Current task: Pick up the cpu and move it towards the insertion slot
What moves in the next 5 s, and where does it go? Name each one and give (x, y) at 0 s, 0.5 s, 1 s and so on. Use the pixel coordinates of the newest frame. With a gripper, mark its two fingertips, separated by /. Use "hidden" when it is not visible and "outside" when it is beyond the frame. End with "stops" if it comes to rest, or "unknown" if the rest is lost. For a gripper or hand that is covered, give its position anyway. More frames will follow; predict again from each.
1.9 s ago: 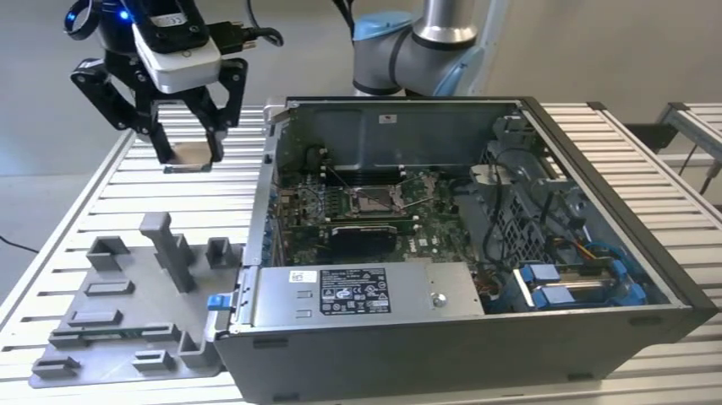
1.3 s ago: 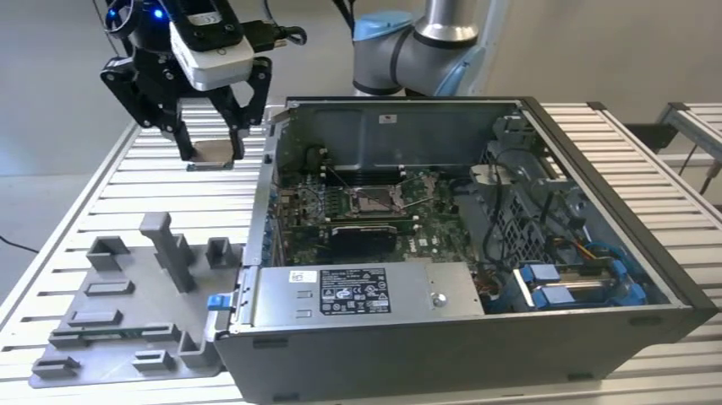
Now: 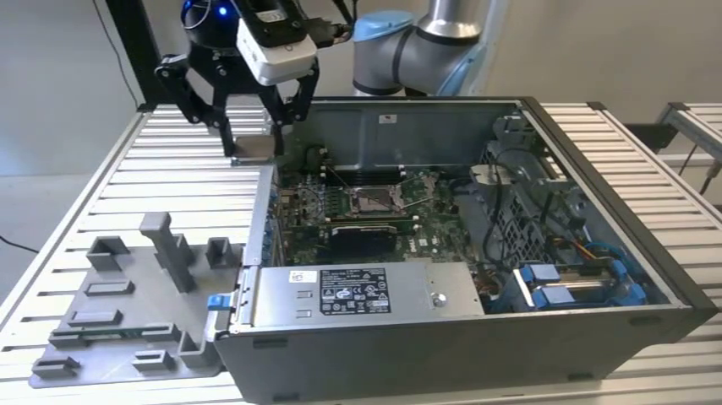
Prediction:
square metallic CPU: (254, 150) (270, 148) (285, 147) (300, 145) (315, 144) (328, 143) (342, 141) (357, 140) (372, 138) (387, 137) (402, 135)
black two-finger gripper: (230, 154)/(279, 153) (246, 152)/(295, 151) (262, 151)/(310, 150) (276, 150)/(324, 149) (291, 148)/(338, 147) (306, 147)/(352, 146) (319, 146)/(365, 145) (334, 145)/(379, 144) (349, 144)/(394, 143) (365, 142)/(409, 141) (380, 141)/(423, 140)

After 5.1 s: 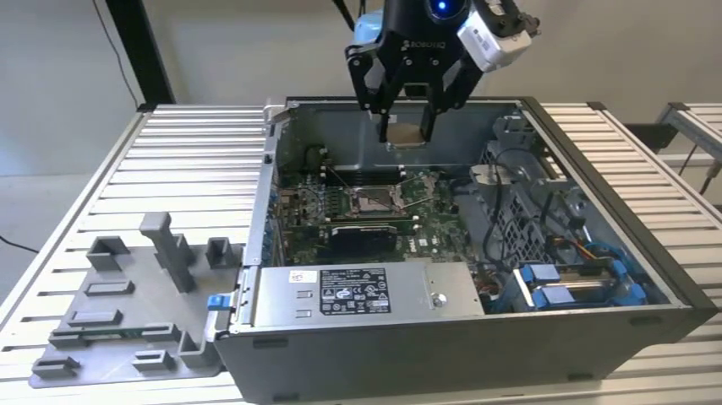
square metallic CPU: (405, 135) (412, 134) (416, 134) (416, 134) (416, 133) (415, 130) (413, 125) (410, 117) (408, 110) (406, 104) (406, 103)
black two-finger gripper: (382, 141)/(425, 139) (390, 140)/(433, 139) (395, 139)/(438, 138) (395, 139)/(438, 138) (395, 139)/(437, 138) (393, 134)/(435, 133) (392, 130)/(434, 129) (390, 121)/(430, 120) (388, 114)/(427, 113) (387, 109)/(425, 108) (386, 107)/(425, 106)

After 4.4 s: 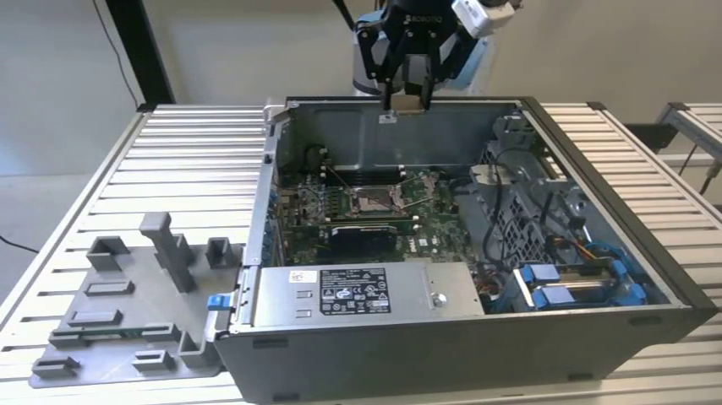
square metallic CPU: (406, 105) (406, 103) (405, 102) (405, 100) (405, 99) (404, 100) (400, 103) (393, 106) stops
black two-finger gripper: (387, 109)/(425, 108) (387, 108)/(425, 107) (386, 106)/(425, 105) (386, 105)/(424, 104) (386, 104)/(424, 103) (384, 105)/(423, 104) (381, 107)/(419, 106) (373, 110)/(411, 109) stops

